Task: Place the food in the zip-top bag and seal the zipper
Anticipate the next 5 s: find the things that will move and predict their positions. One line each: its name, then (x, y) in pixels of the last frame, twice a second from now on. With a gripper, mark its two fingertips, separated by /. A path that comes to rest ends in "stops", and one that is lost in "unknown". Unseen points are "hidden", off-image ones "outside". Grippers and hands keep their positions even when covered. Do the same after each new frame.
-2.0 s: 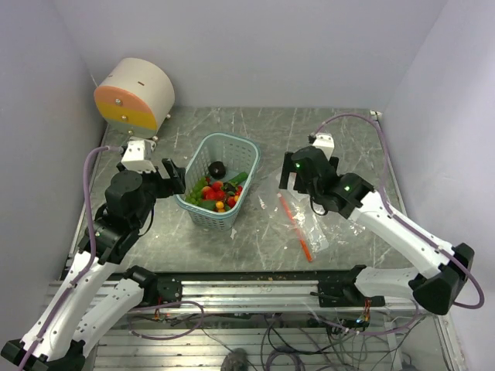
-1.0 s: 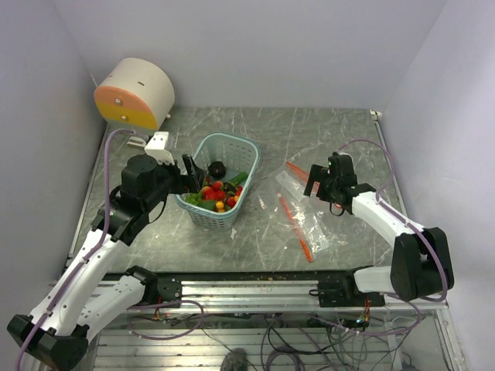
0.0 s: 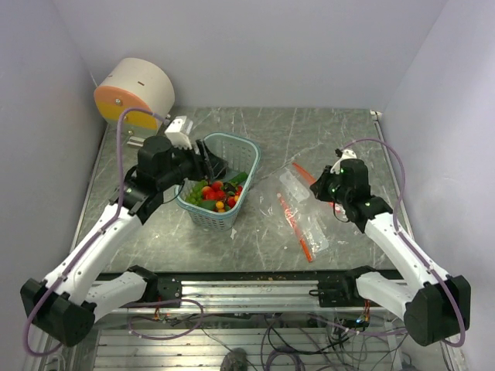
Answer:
clear zip-top bag with orange zipper: (302, 210) (301, 210) (300, 210) (298, 207) (298, 189) (286, 198) (288, 194) (289, 191) (291, 189) (291, 191) (288, 196)
robot's left gripper: (213, 163)/(227, 164) (269, 180)/(283, 182) (274, 182)/(288, 184) (273, 186)/(286, 189) (277, 187)/(290, 188) (291, 170)/(308, 168) (292, 174)/(308, 172) (294, 169)/(311, 166) (293, 170)/(307, 167) (299, 164)/(299, 164) (291, 183)/(291, 183)
robot's right gripper: (311, 187)/(312, 187) (306, 186)/(328, 191) (311, 202)/(333, 211) (312, 208)/(325, 213) (327, 191)/(328, 192) (311, 190)/(312, 190) (318, 187)/(319, 188) (317, 187)/(318, 187) (317, 187)/(318, 187) (308, 183)/(329, 184) (305, 172)/(327, 172)

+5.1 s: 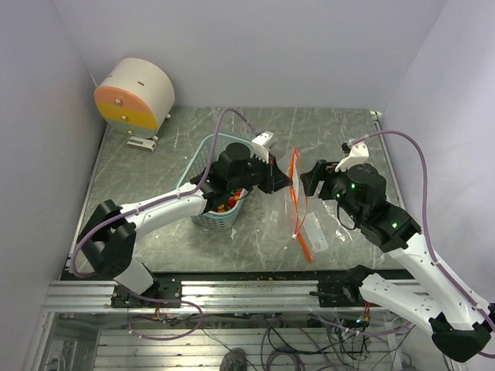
clear zip-top bag with orange zipper: (288, 196) (292, 195) (299, 193) (313, 186) (307, 182) (309, 181) (311, 180) (306, 181) (294, 178) (281, 176) (277, 177)
robot's left gripper: (292, 183)/(292, 183) (294, 184)/(294, 184) (293, 184)/(293, 184) (260, 171)/(275, 175) (279, 166)/(298, 170) (298, 167)/(316, 170) (304, 174)/(318, 177) (289, 176)/(289, 176) (266, 164)/(266, 164) (264, 168)/(264, 168) (270, 169)/(270, 169)
robot's right gripper: (302, 174)/(323, 173) (305, 182)/(312, 182) (309, 186)/(310, 186) (332, 180)/(333, 181) (321, 176)/(322, 176) (320, 175)/(321, 175) (320, 175)/(321, 175) (325, 176)/(326, 176) (331, 174)/(332, 174) (298, 167)/(315, 169) (285, 167)/(303, 169)

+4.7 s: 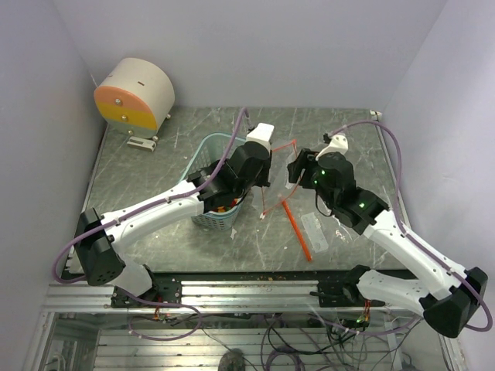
clear zip-top bag with orange zipper: (275, 179) (278, 175) (283, 176) (277, 172) (271, 169) (227, 166) (161, 158) (160, 162) (156, 165) stops
robot's left gripper: (269, 168)/(269, 168) (263, 167)/(263, 167) (254, 168)/(254, 168) (255, 165)/(255, 165) (248, 158)/(248, 158) (195, 141)/(195, 141) (136, 152)/(136, 152) (128, 160)/(128, 160) stops
robot's right gripper: (289, 165)/(307, 167) (311, 172)/(328, 177) (293, 173)/(311, 172) (284, 161)/(307, 157) (277, 157)/(299, 145) (300, 143)/(325, 140) (251, 148)/(274, 145) (218, 186)/(237, 179) (216, 191)/(221, 189) (223, 183)/(230, 181) (222, 195)/(232, 191)

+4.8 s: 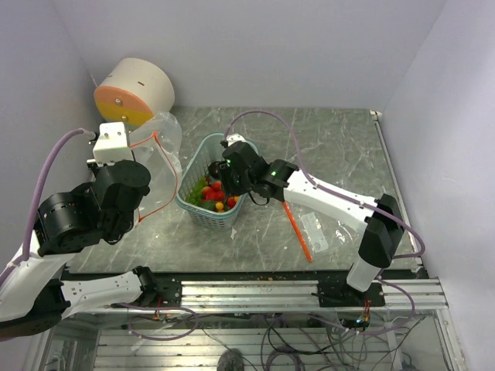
clear zip-top bag with orange zipper: (154, 165) (153, 167) (158, 170) (188, 180) (202, 191) (208, 201) stops
light blue produce basket: (219, 181) (220, 181) (241, 178) (258, 178) stops
red lychee bunch with leaves: (213, 195) (214, 195) (241, 192) (254, 181) (256, 176) (257, 180) (257, 192) (256, 191) (260, 173) (258, 164) (250, 170)
cherry tomato sprig with leaves: (229, 197) (230, 198) (258, 195) (266, 197) (266, 198) (266, 198) (266, 199) (266, 199) (263, 197) stops
robot's left gripper: (127, 162)/(127, 162) (126, 164)/(126, 164) (131, 167)/(131, 167) (163, 171)/(163, 171) (193, 182)/(193, 182) (198, 194)/(198, 194) (202, 192)/(202, 192) (204, 192)/(204, 192) (202, 191)/(202, 191) (202, 191)/(202, 191) (200, 187)/(200, 187)
robot's right gripper: (222, 189)/(234, 185) (225, 196)/(227, 195) (260, 188)/(261, 188) (269, 180)/(271, 180) (272, 162)/(273, 161) (267, 172)/(270, 172) (256, 185)/(280, 178) (255, 193)/(264, 190) (270, 173)/(271, 173) (272, 167)/(273, 167) (268, 164)/(269, 164)

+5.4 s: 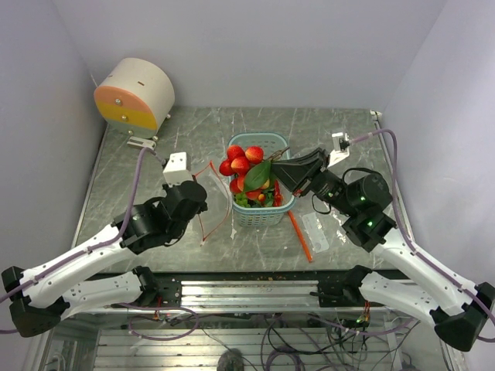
clear zip-top bag with orange zipper: (209, 199) (208, 198) (205, 196) (199, 195) (198, 196) (196, 190) (193, 189) (199, 200) (202, 201) (199, 197) (188, 190)
red lychee bunch with leaves: (245, 171) (234, 181) (223, 188) (222, 192) (223, 196) (215, 198) (207, 199) (203, 203) (203, 210) (201, 205) (194, 198)
robot's left gripper: (199, 190)/(199, 190) (199, 189)/(199, 189) (198, 190)/(198, 190) (197, 188)/(197, 188) (196, 189)/(196, 189) (206, 185)/(206, 185) (210, 187)/(210, 187) (199, 185)/(199, 185) (195, 185)/(195, 185) (190, 182)/(190, 182) (173, 191)/(173, 191)
robot's right gripper: (266, 163)/(267, 162) (252, 175)/(252, 174) (238, 178)/(238, 178) (236, 182)/(236, 182) (241, 184)/(241, 183) (223, 200)/(224, 199) (220, 188)/(221, 188) (208, 193)/(234, 180) (225, 202)/(244, 191) (226, 204)/(233, 200) (194, 168)/(195, 167)

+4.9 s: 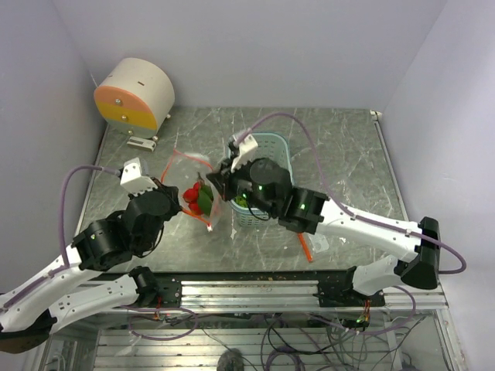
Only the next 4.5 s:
clear zip-top bag with orange zipper: (192, 190) (186, 196) (194, 212) stops
red lychee bunch with leaves: (198, 198) (189, 206) (192, 223) (189, 225) stops
cherry tomato sprig with leaves: hidden hidden (261, 196) (261, 196) (261, 197) (262, 195) (252, 194) (222, 199) (209, 209) (201, 220)
robot's left gripper: (176, 188)/(176, 188) (157, 190)/(157, 190) (176, 208)/(176, 208) (174, 203)/(174, 203) (172, 203)/(172, 203) (172, 202)/(172, 202) (174, 201)/(174, 201) (179, 199)/(179, 199) stops
robot's right gripper: (207, 175)/(208, 174) (208, 181)/(209, 180) (217, 187)/(239, 174) (249, 188)/(270, 183) (253, 203)/(271, 199) (259, 195)/(263, 194) (254, 171)/(259, 169) (221, 182)/(224, 178) (199, 196)/(202, 193) (203, 200)/(219, 188)

